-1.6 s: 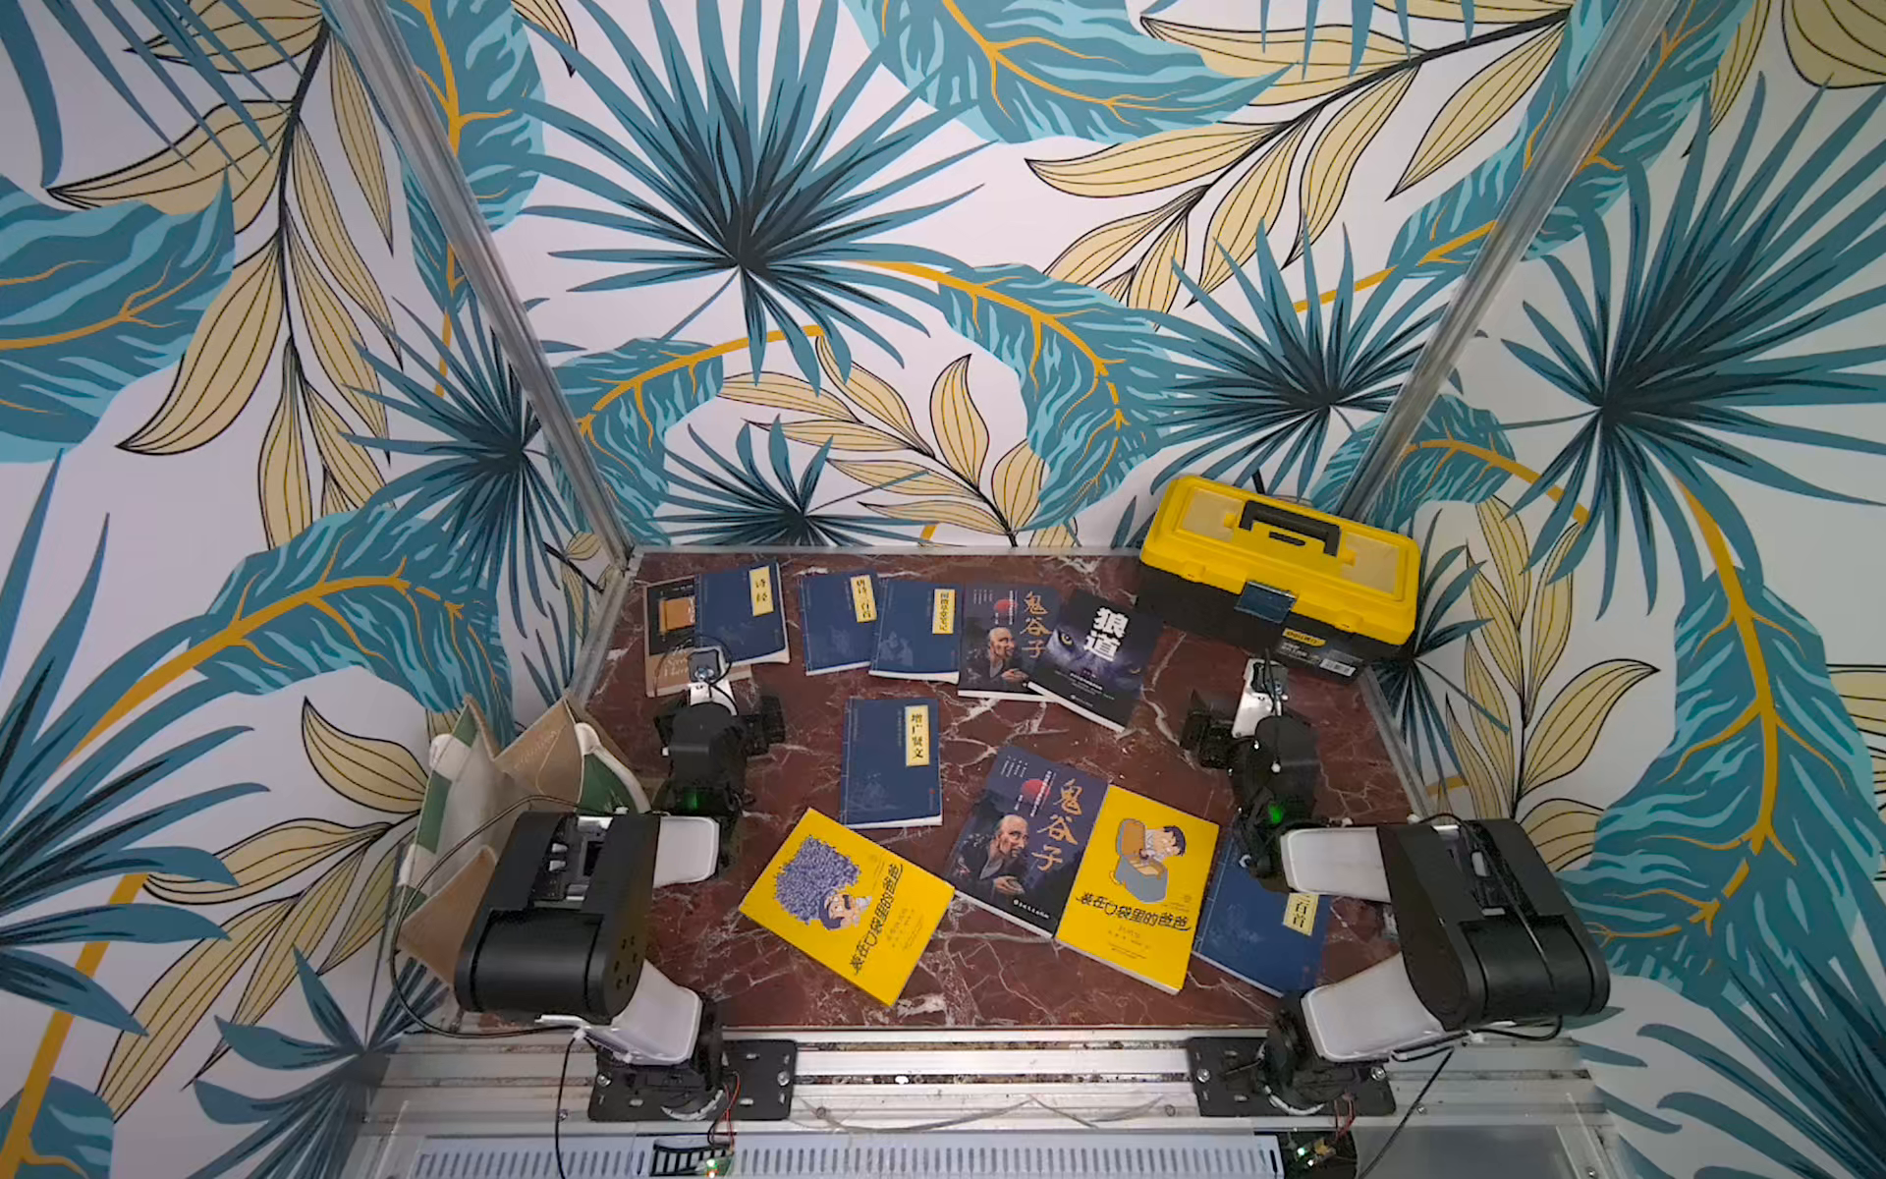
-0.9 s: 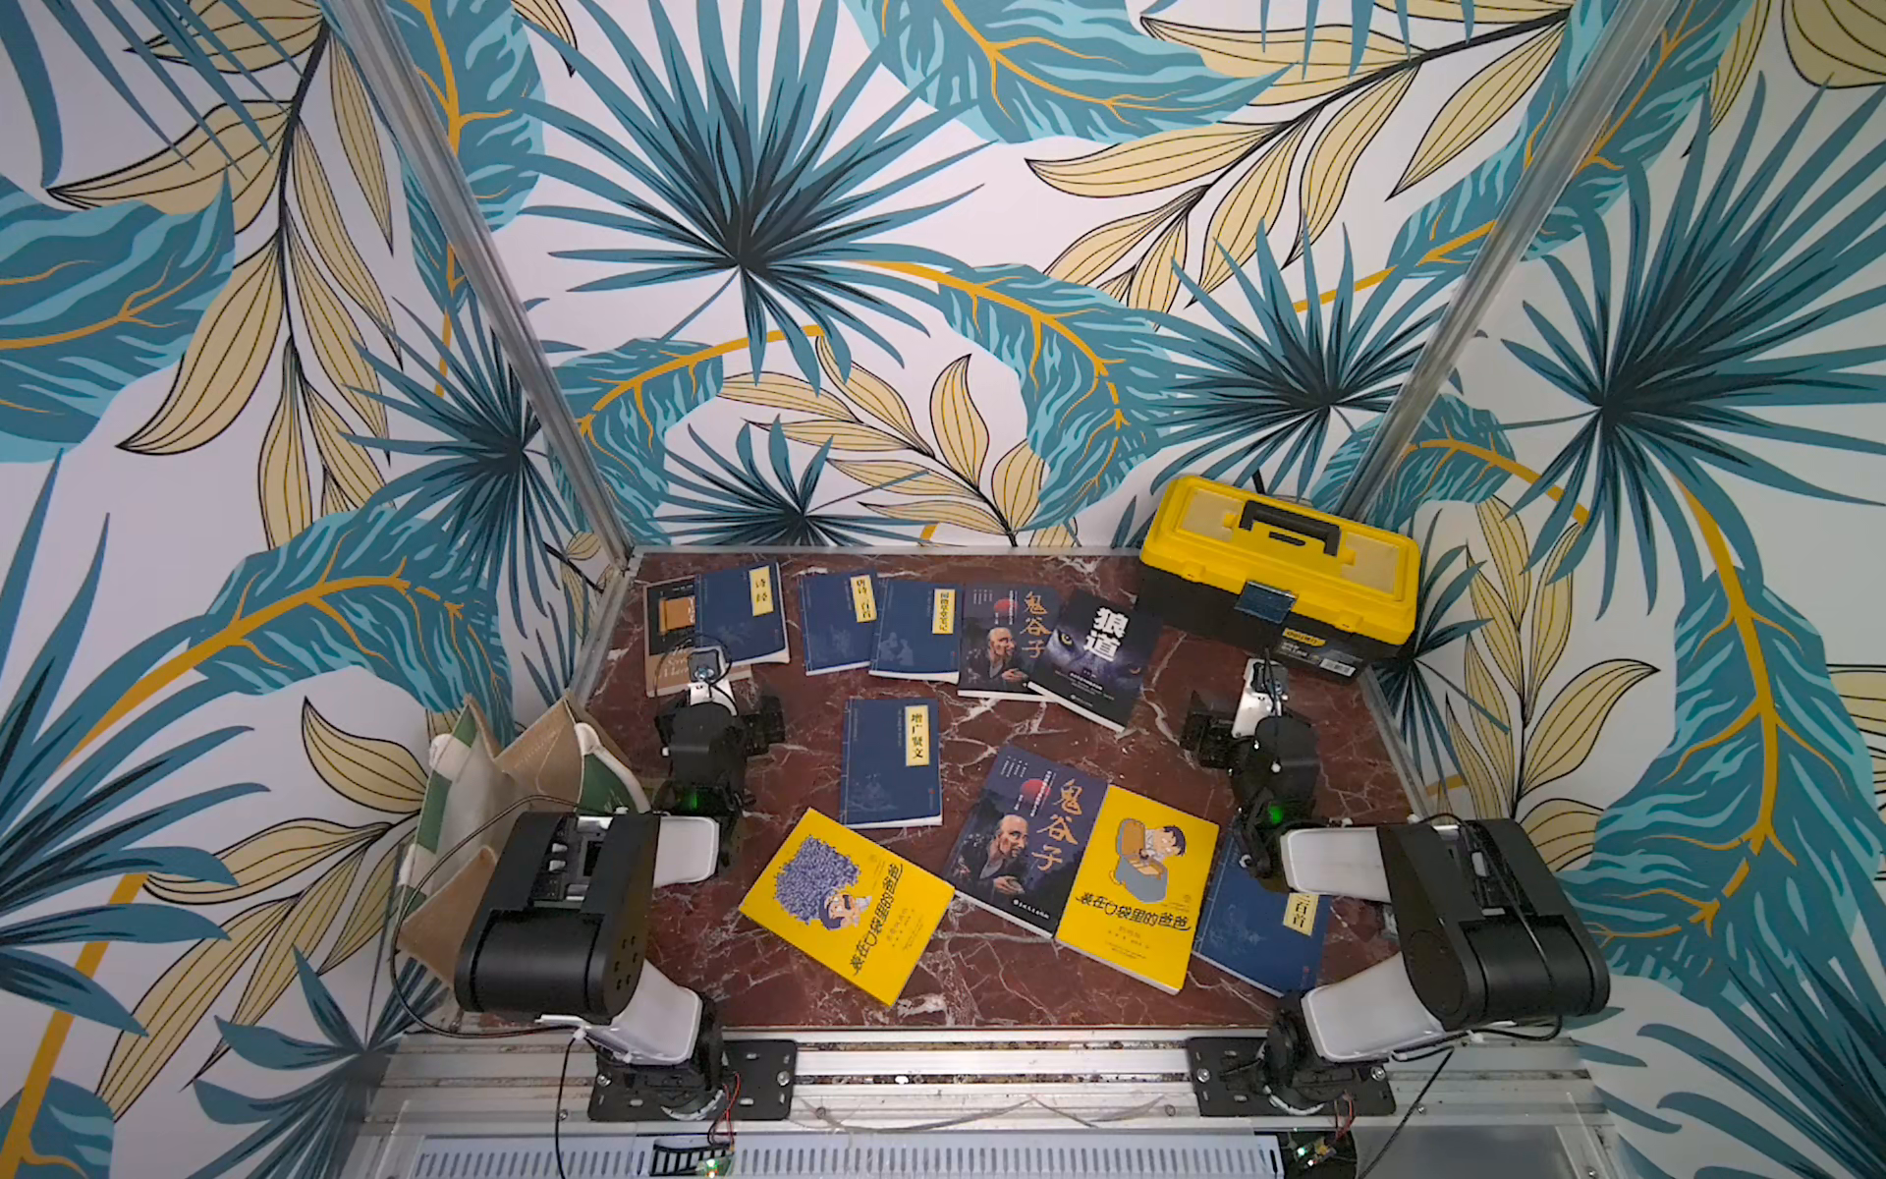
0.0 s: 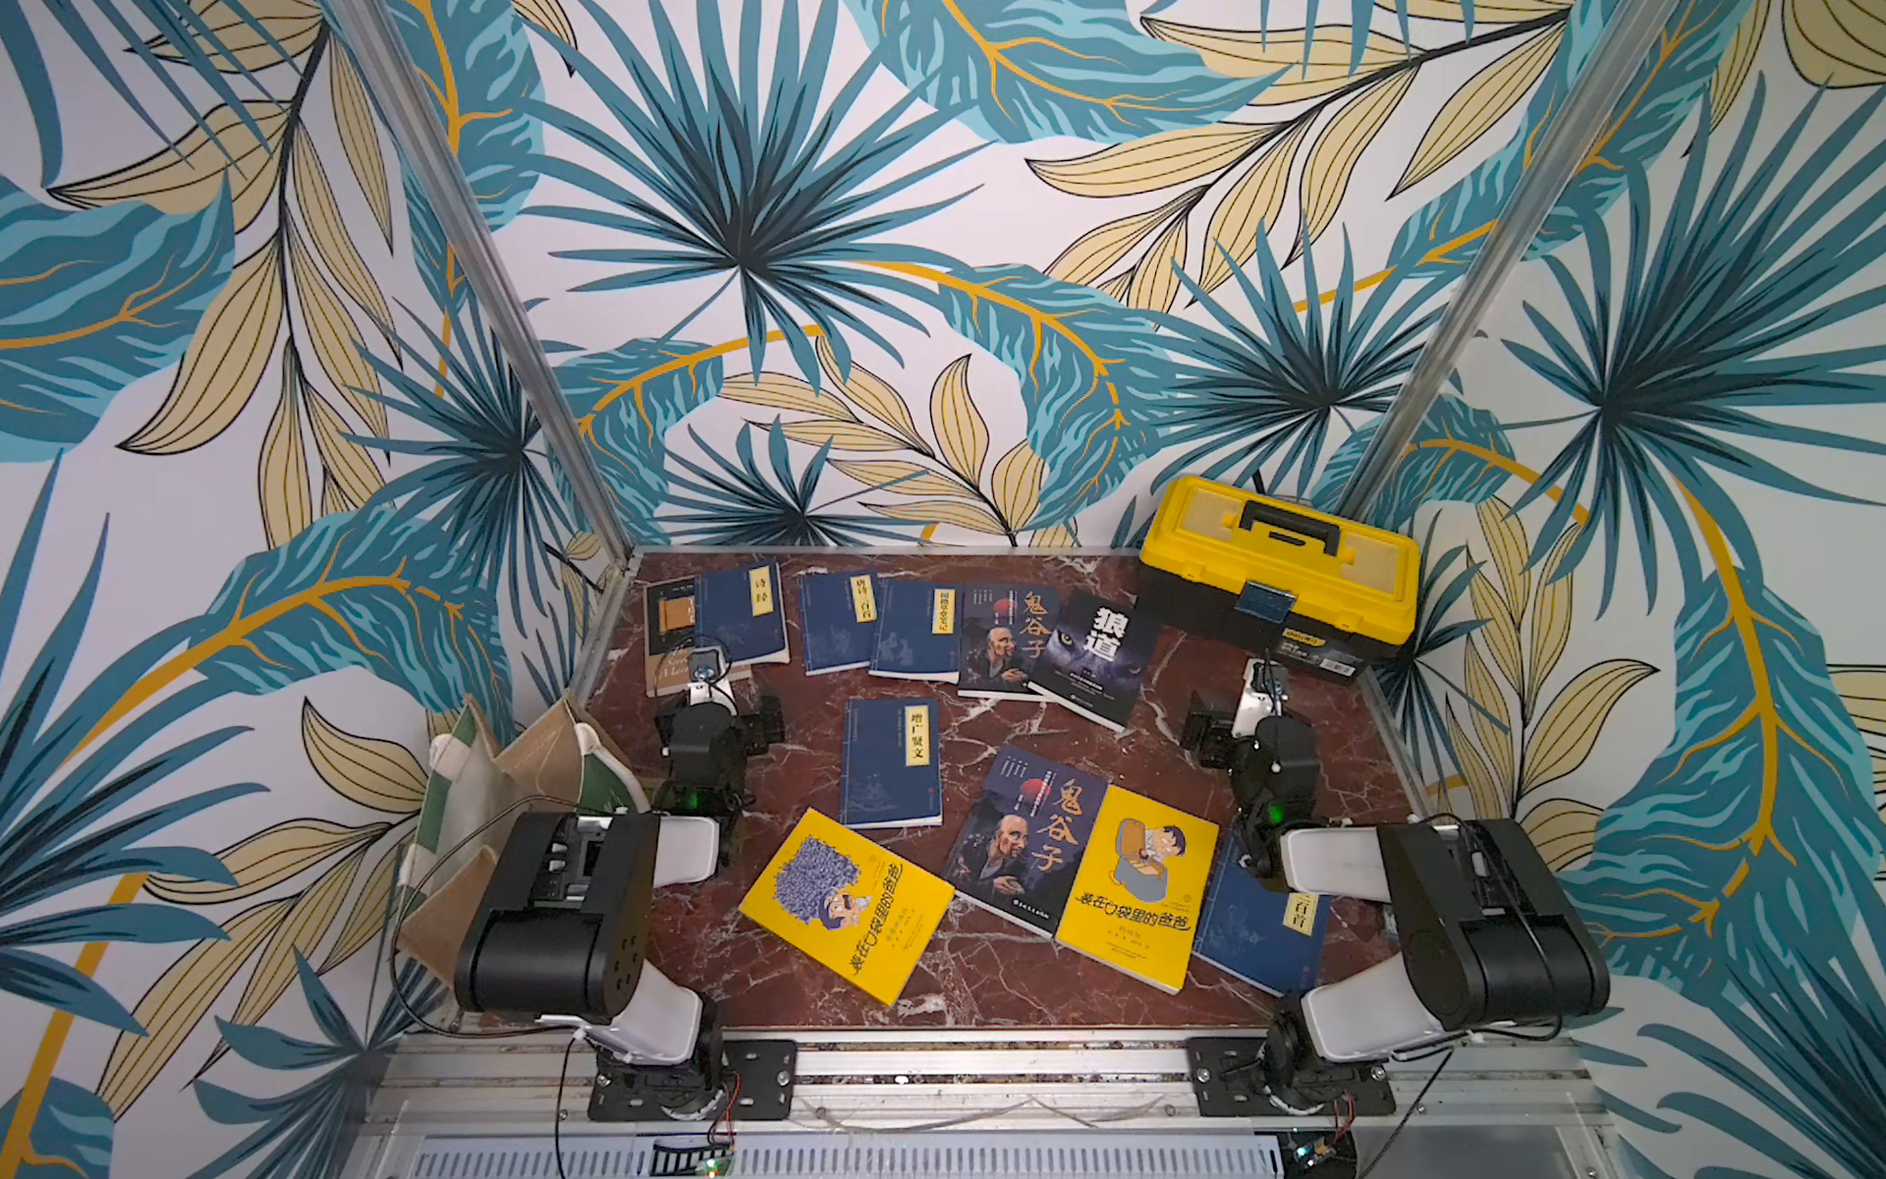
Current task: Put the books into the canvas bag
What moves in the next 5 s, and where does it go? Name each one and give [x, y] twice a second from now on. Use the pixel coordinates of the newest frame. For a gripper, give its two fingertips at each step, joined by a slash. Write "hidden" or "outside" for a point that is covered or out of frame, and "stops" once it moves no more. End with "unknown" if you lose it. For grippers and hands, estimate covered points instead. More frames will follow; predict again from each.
green and tan canvas bag: [516, 855] [516, 855] [516, 855] [516, 855] [516, 855] [523, 851] [560, 833] [606, 812] [653, 792] [689, 772] [687, 755]
robot's left gripper: [685, 695]/[759, 685] [698, 675]/[775, 676] [626, 643]/[721, 637] [546, 734]/[648, 719] [519, 781]/[620, 756] [589, 774]/[625, 763] [646, 732]/[649, 732] [745, 705]/[748, 706] [733, 696]/[784, 707] [759, 790]/[810, 783] [798, 939]/[850, 922]
robot's right gripper: [1197, 697]/[1269, 705] [1207, 728]/[1279, 738] [1212, 699]/[1289, 706] [1184, 669]/[1261, 677] [1037, 675]/[1104, 673] [929, 712]/[989, 701] [917, 729]/[975, 715] [923, 742]/[978, 728] [920, 801]/[974, 782] [903, 864]/[954, 840] [907, 875]/[957, 852]

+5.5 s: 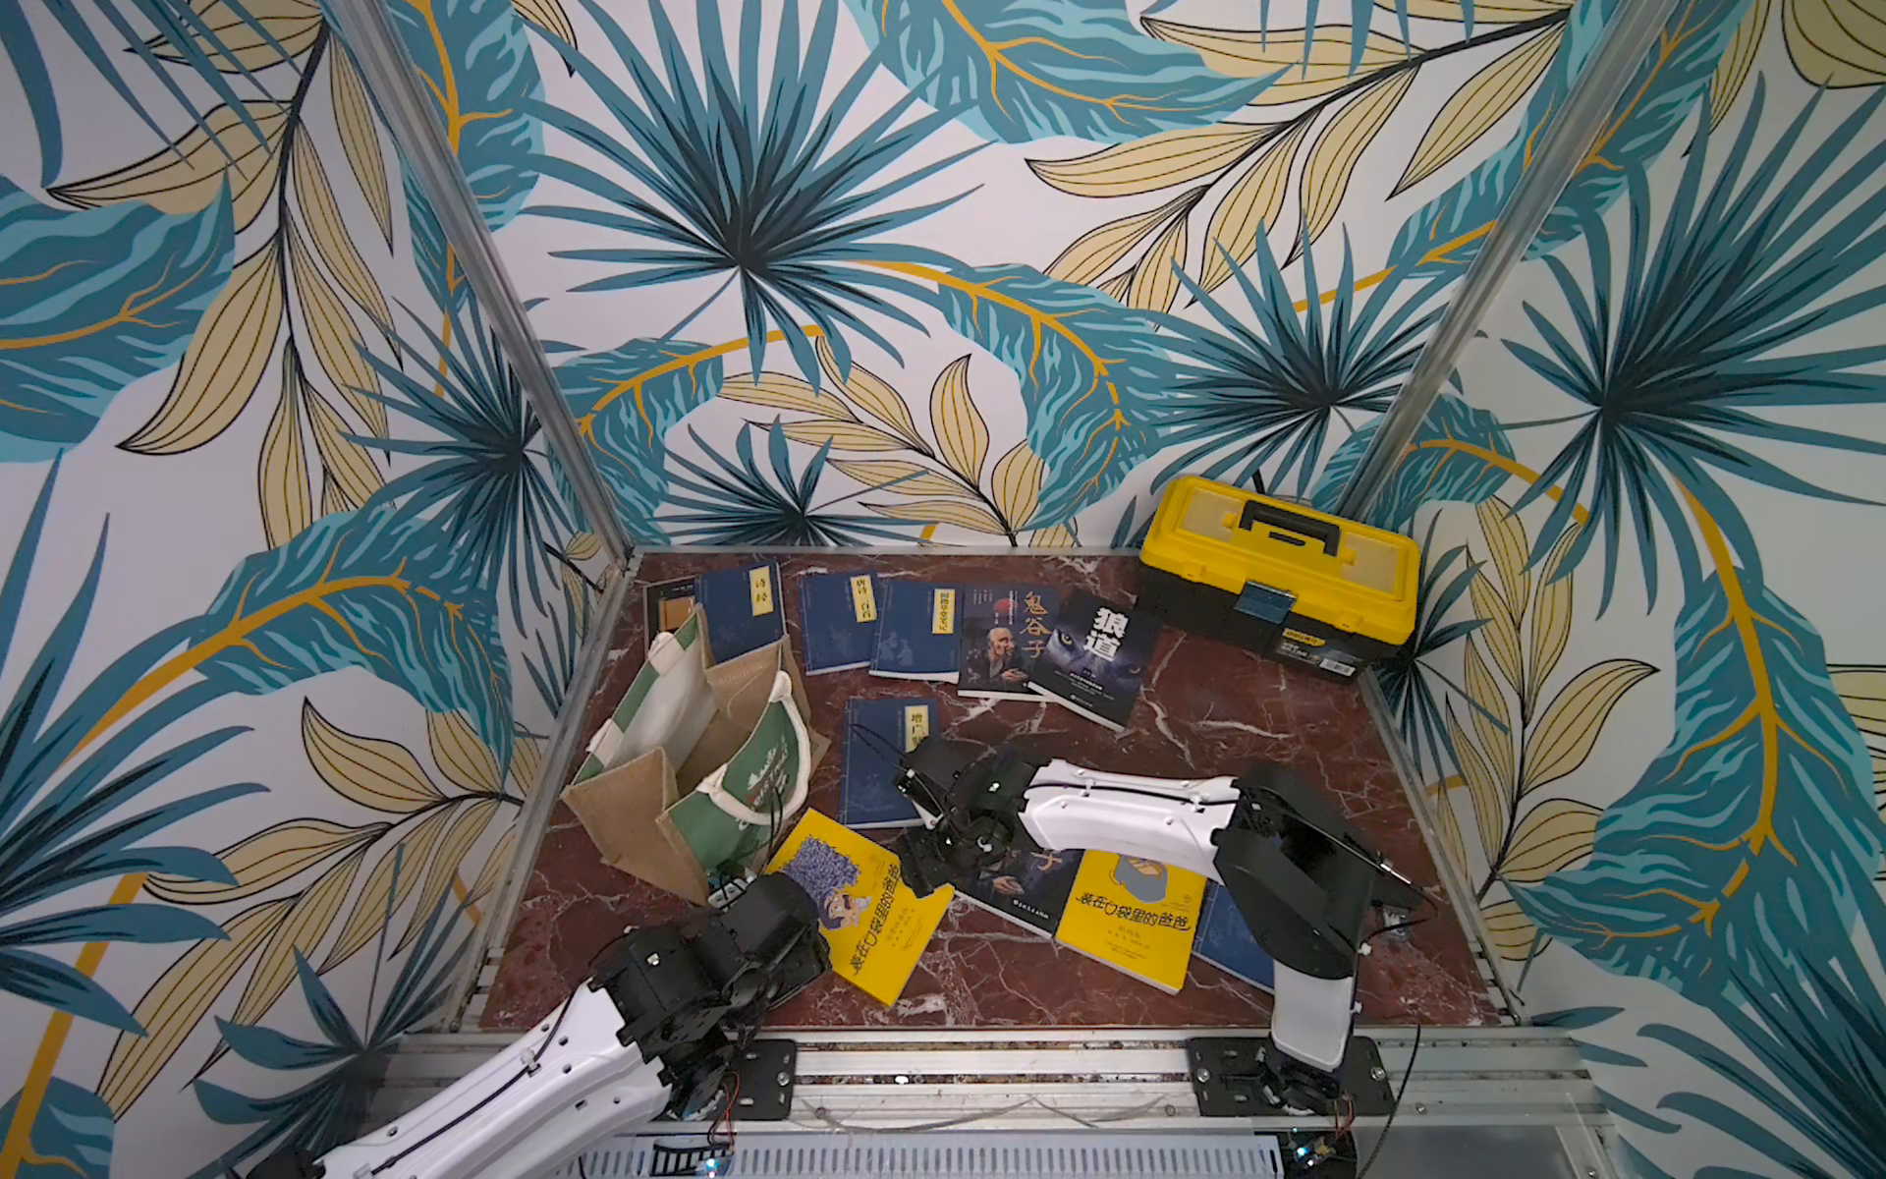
yellow book with purple illustration: [852, 905] [856, 889] [860, 872] [875, 861] [916, 787] [882, 627] [822, 621] [755, 653] [731, 675] [732, 699] [732, 714]
blue book with yellow label: [890, 760] [900, 749] [911, 737] [916, 728] stops
robot's left gripper: [777, 981]/[824, 950] [828, 940]/[859, 907] [838, 933]/[860, 910] [855, 910]/[862, 905] [903, 833]/[913, 830] [869, 686]/[881, 689] [686, 602]/[701, 606] [682, 708]/[696, 711] [695, 746]/[709, 747] [695, 760]/[708, 762] [690, 778]/[703, 780]
robot's right gripper: [906, 879]/[952, 858] [904, 883]/[936, 866] [906, 885]/[932, 871] [910, 884]/[935, 872] [938, 837]/[972, 823] [953, 761]/[998, 748] [843, 706]/[893, 701] [744, 690]/[799, 688] [755, 717]/[801, 716] [770, 737]/[804, 735] [792, 731]/[793, 730]

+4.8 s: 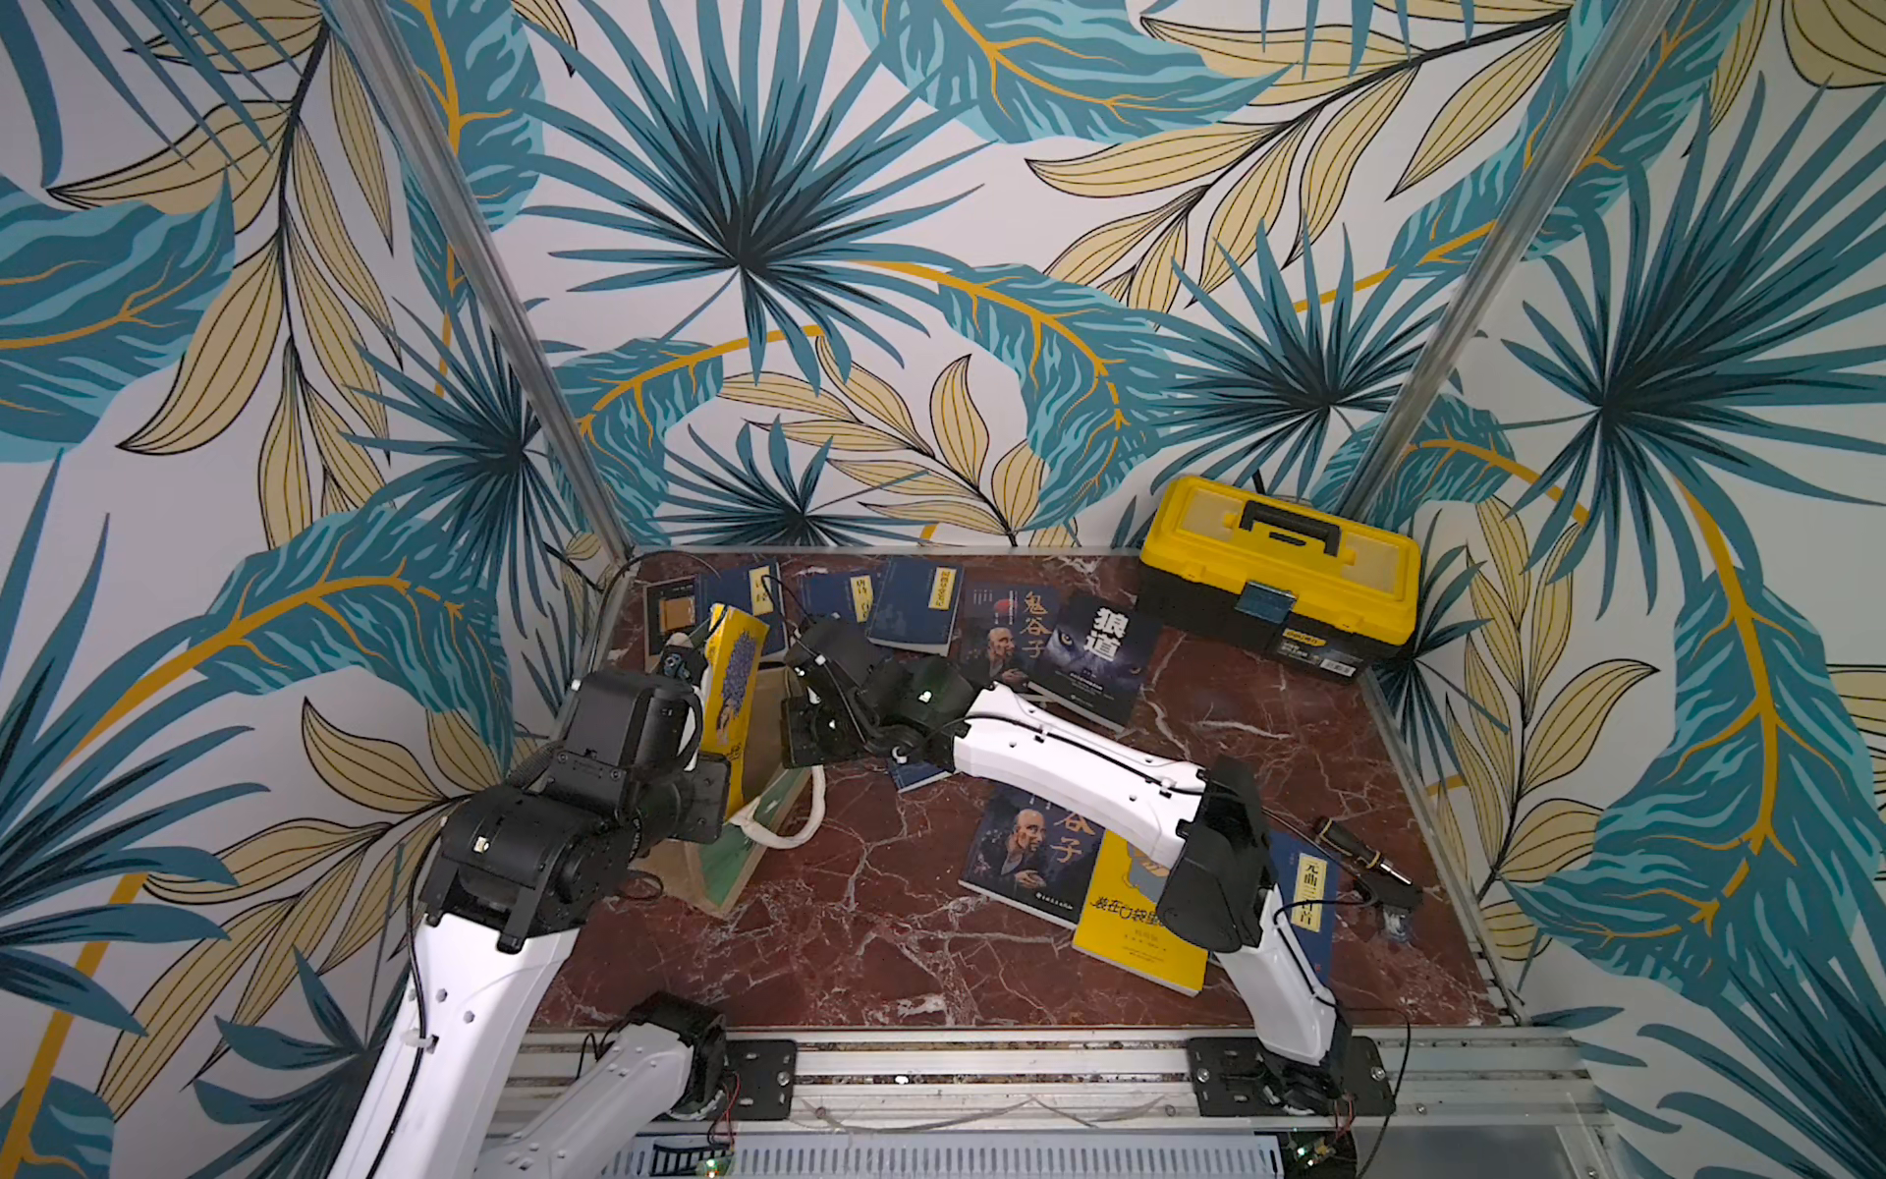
green and tan canvas bag: [687, 778] [701, 769] [716, 758] [731, 759] stops
yellow book with purple illustration: [725, 707] [743, 725] [751, 722] [766, 727] [778, 732] [780, 738] [782, 744] [783, 749] [779, 753] [772, 758] [762, 764]
robot's left gripper: [690, 771]/[704, 773] [703, 779]/[715, 781] [704, 769]/[717, 771] [726, 767]/[737, 771] [749, 772]/[759, 777] [778, 775]/[788, 778] [787, 788]/[796, 788] [744, 787]/[784, 787] [679, 754]/[735, 755] [780, 731]/[803, 731] [743, 786]/[773, 780]
robot's right gripper: [789, 735]/[790, 735] [801, 717]/[802, 717] [814, 702]/[816, 701] [839, 704]/[840, 704] [843, 699]/[844, 699] [838, 698]/[839, 698] stops

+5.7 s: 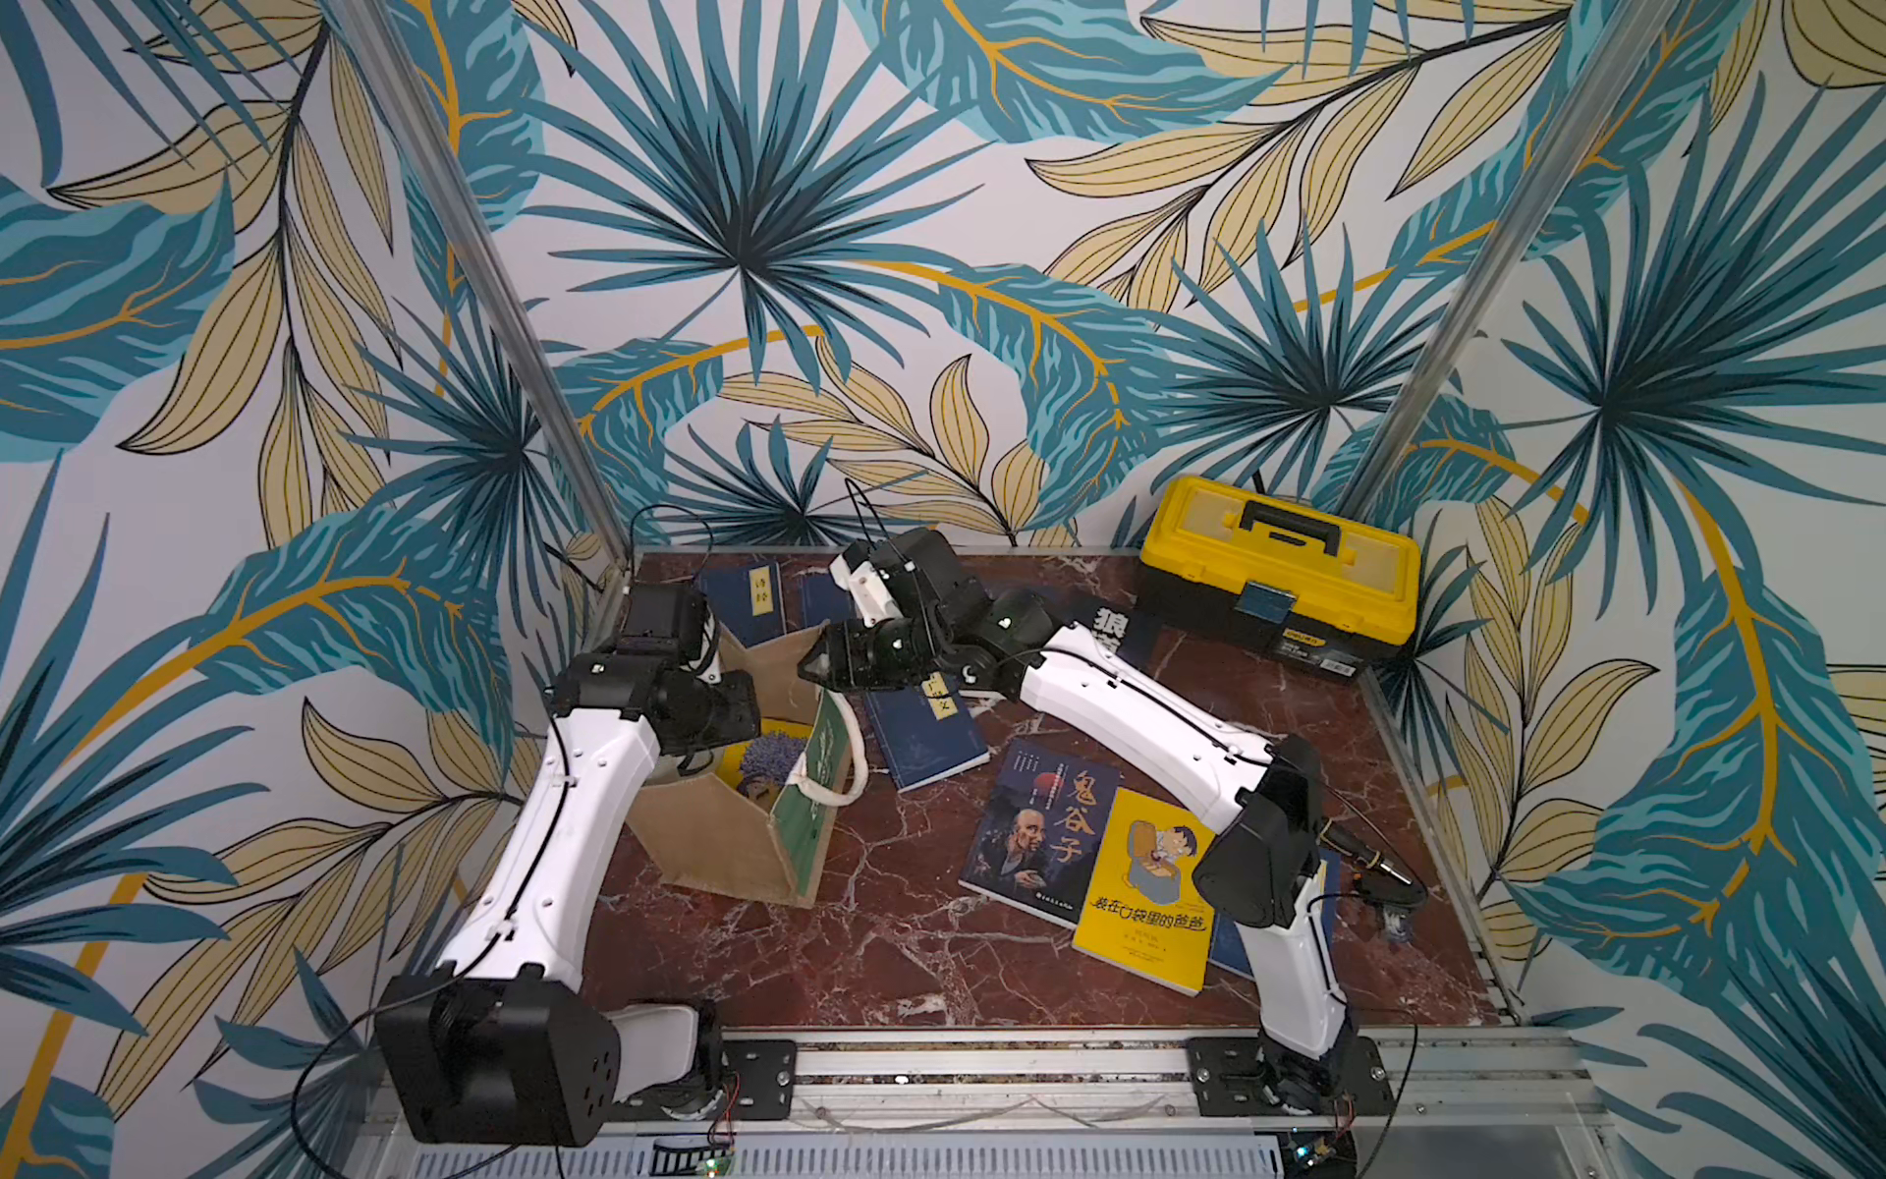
dark book with old man portrait: [1034, 831] [1034, 831] [1034, 831] [1034, 831] [1034, 831] [1036, 829] [1044, 825] [1046, 805] [957, 740] [815, 653] [712, 586]
robot's left gripper: [715, 727]/[757, 717] [788, 687]/[831, 684] [950, 747]/[996, 761] [998, 813]/[1047, 825] [978, 824]/[1024, 823] [982, 836]/[1018, 829] [1020, 829]/[1040, 823] [1018, 834]/[1026, 832] [990, 747]/[999, 750] [876, 664]/[888, 669] [672, 658]/[688, 661]
robot's right gripper: [801, 670]/[829, 669] [872, 679]/[911, 675] [1071, 789]/[1114, 798] [1082, 846]/[1117, 858] [1070, 850]/[1103, 860] [1067, 845]/[1096, 854] [1061, 840]/[1090, 849] [1064, 840]/[1098, 849] [1083, 745]/[1127, 751] [999, 650]/[1035, 659] [837, 675]/[880, 678]

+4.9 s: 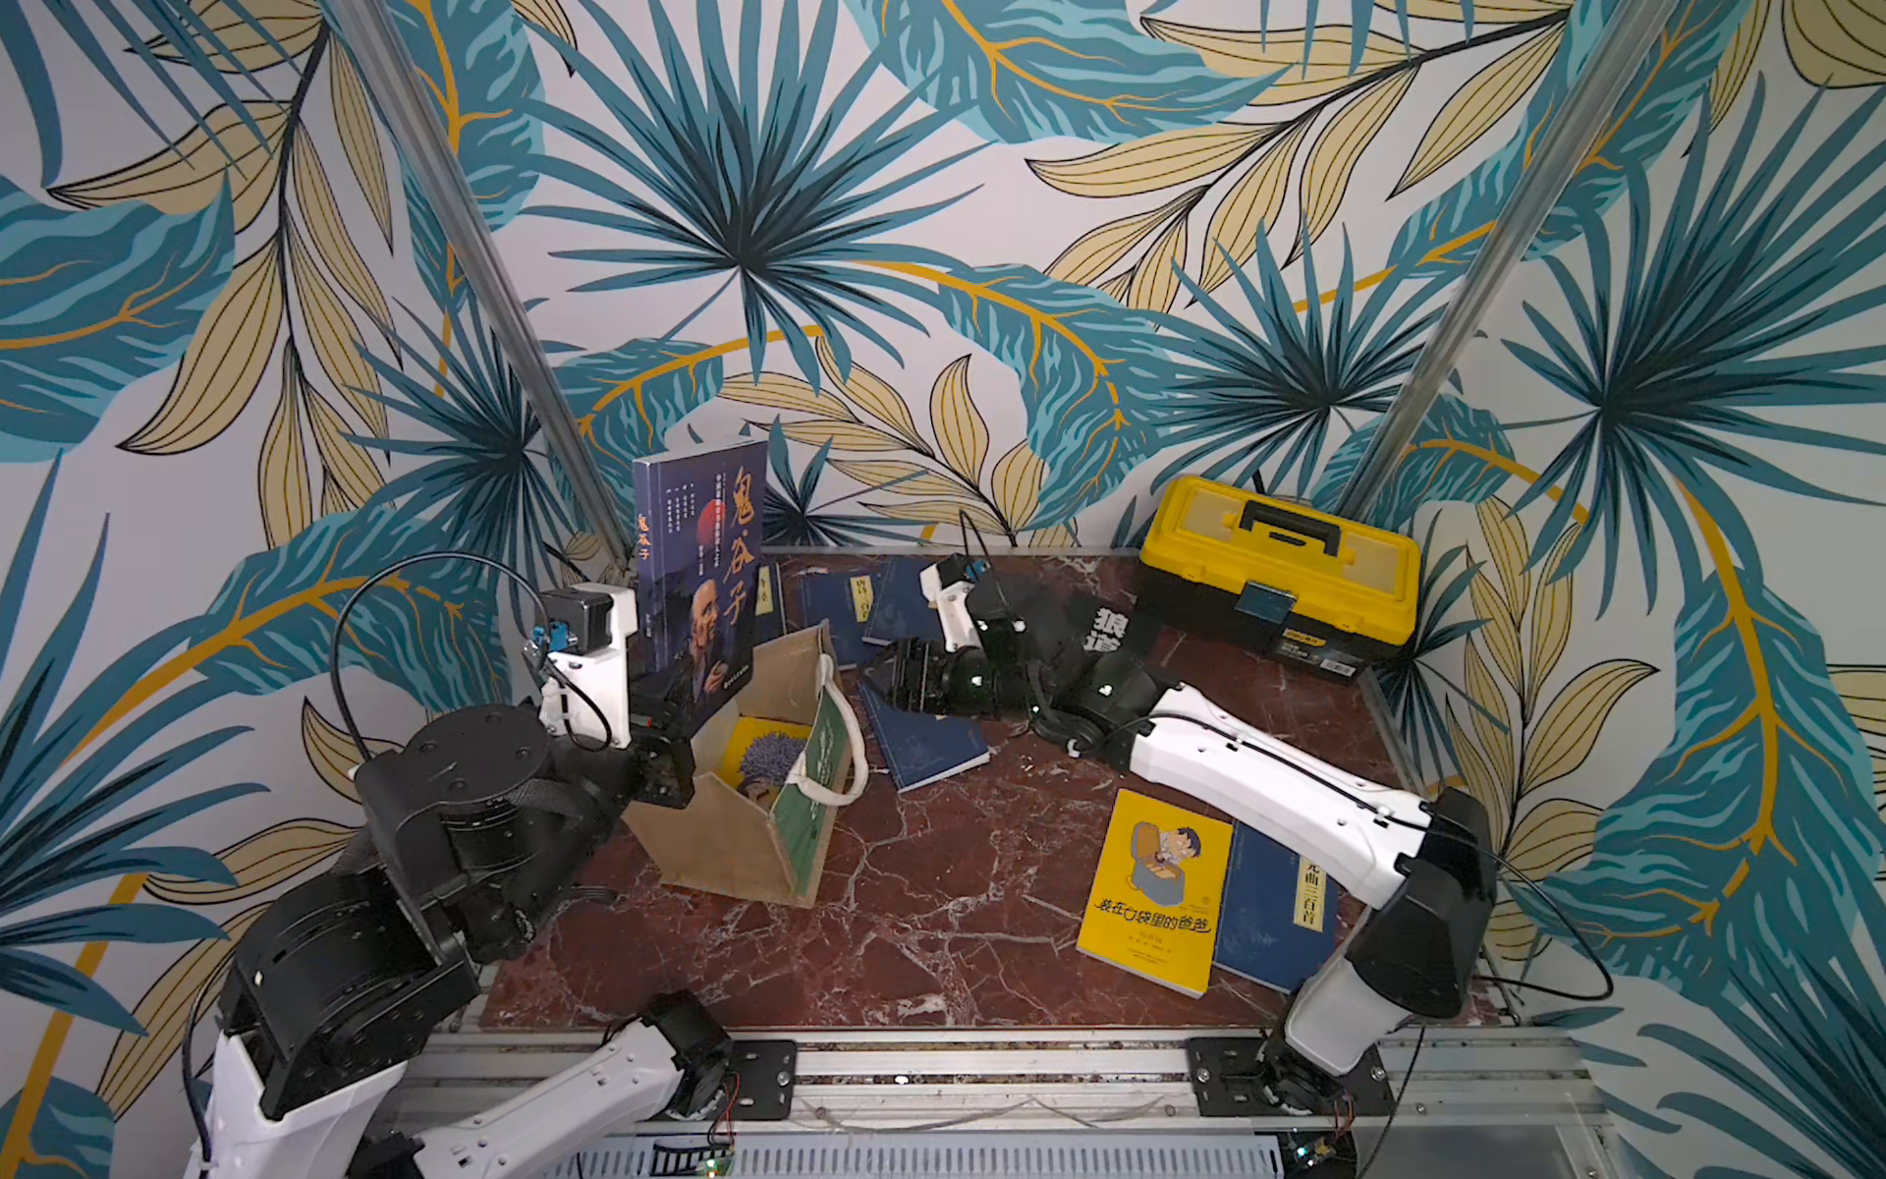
dark book with old man portrait: [701, 584] [754, 595] [787, 654] [784, 676] [782, 697] [785, 713] [784, 729] [778, 740] [775, 740] [775, 746] [765, 757]
robot's left gripper: [686, 657]/[702, 660] [718, 658]/[734, 663] [746, 690]/[760, 694] [739, 739]/[753, 742] [740, 742]/[753, 744] [759, 755]/[771, 757] [778, 771]/[788, 770] [761, 781]/[781, 777] [731, 726]/[766, 723] [789, 743]/[806, 739] [727, 781]/[763, 772]
robot's right gripper: [860, 669]/[900, 674] [809, 692]/[850, 692] [828, 698]/[839, 698] [828, 701]/[852, 699] [841, 705]/[844, 704] stops

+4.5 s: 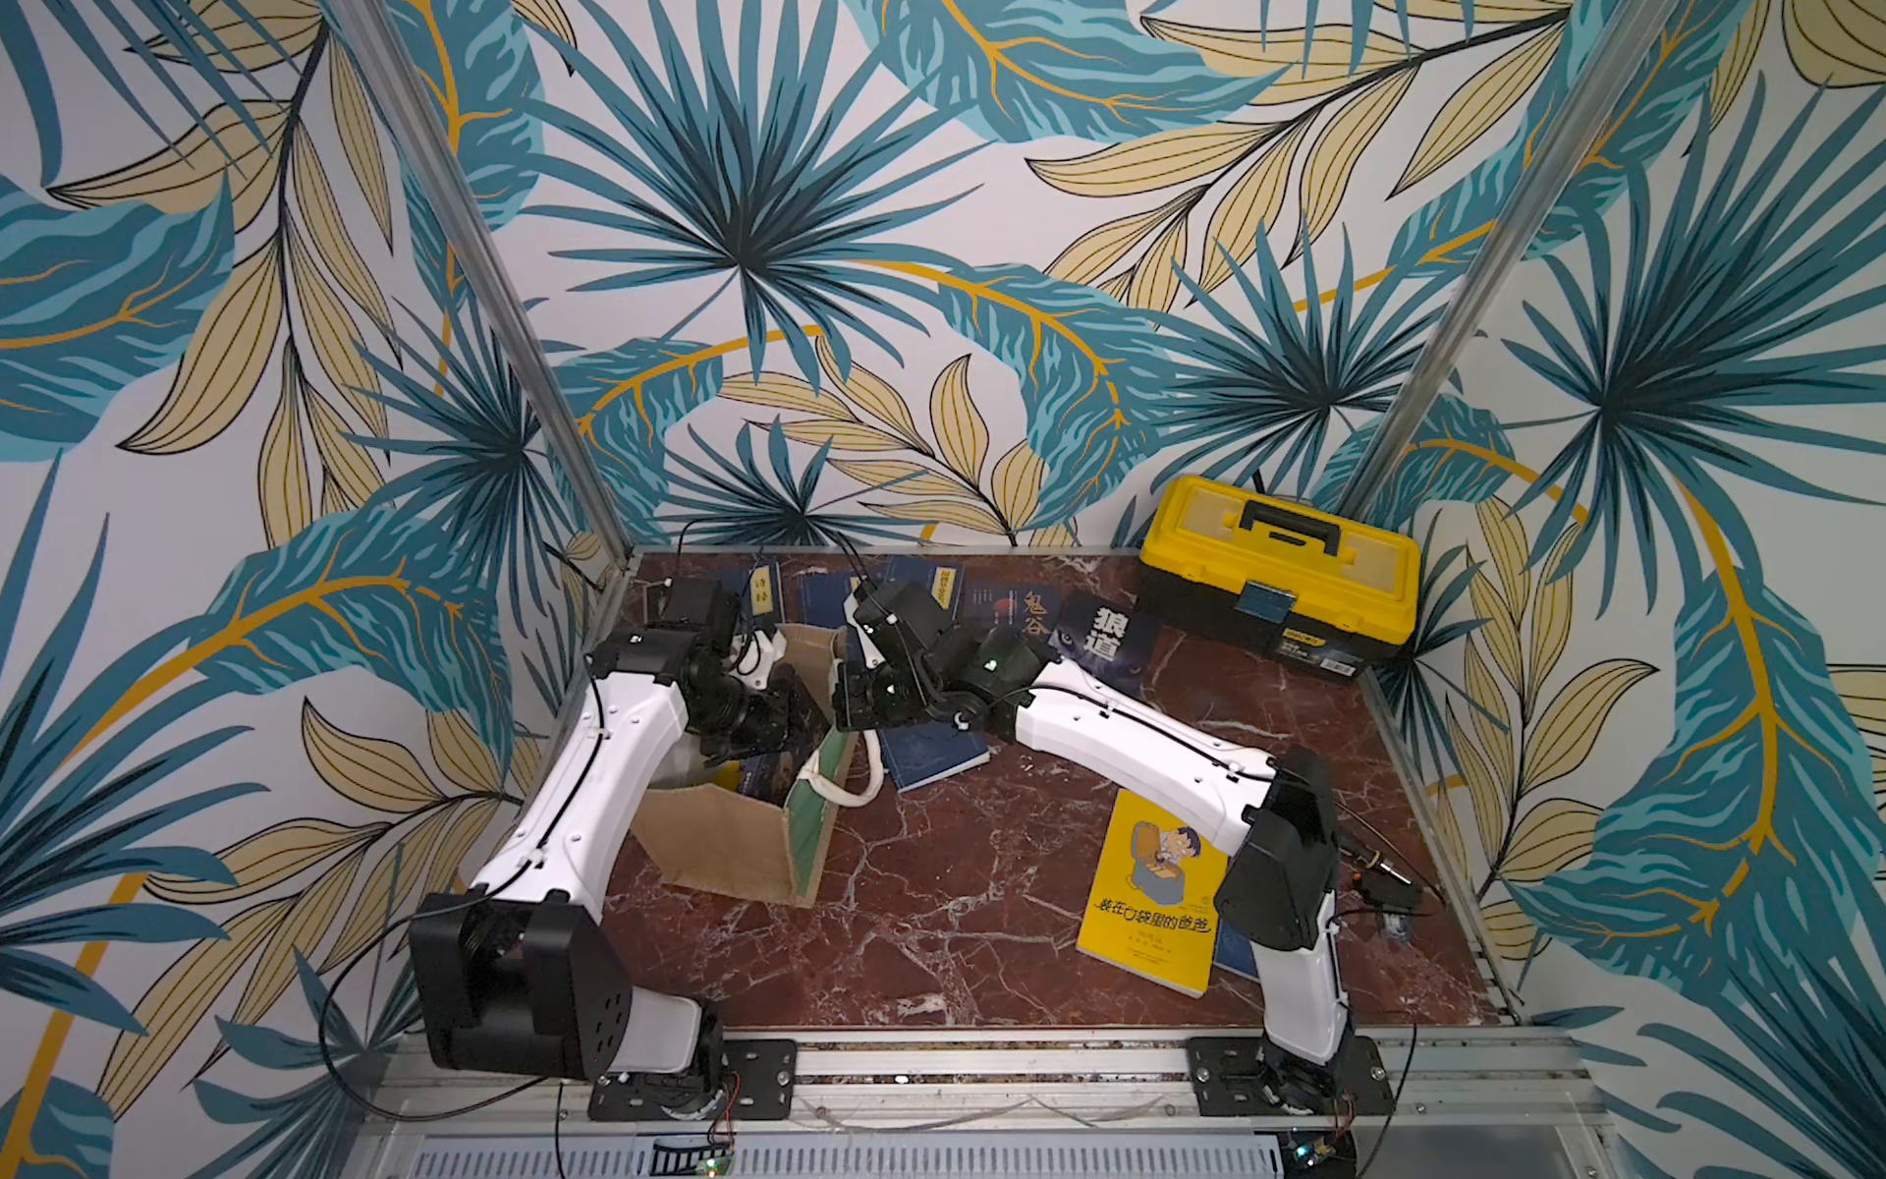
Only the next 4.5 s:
yellow book with cartoon boy: [1155, 890] [1155, 890] [1155, 890] [1155, 890] [1155, 890] [1149, 887] [1119, 870] [1082, 852] [1052, 837] [1052, 837]
robot's left gripper: [789, 743]/[806, 739] [727, 781]/[763, 772] [726, 727]/[763, 718] [826, 716]/[865, 716] [967, 770]/[1009, 780] [1068, 856]/[1107, 863] [1034, 860]/[1072, 859] [984, 867]/[1019, 858] [1004, 864]/[1039, 853] [981, 864]/[1015, 850]
robot's right gripper: [836, 701]/[836, 701] [834, 701]/[834, 701] [822, 701]/[849, 698] [944, 707]/[982, 705] [1156, 830]/[1207, 849] [1178, 892]/[1230, 920] [1129, 874]/[1165, 892] [1094, 848]/[1118, 859] stops

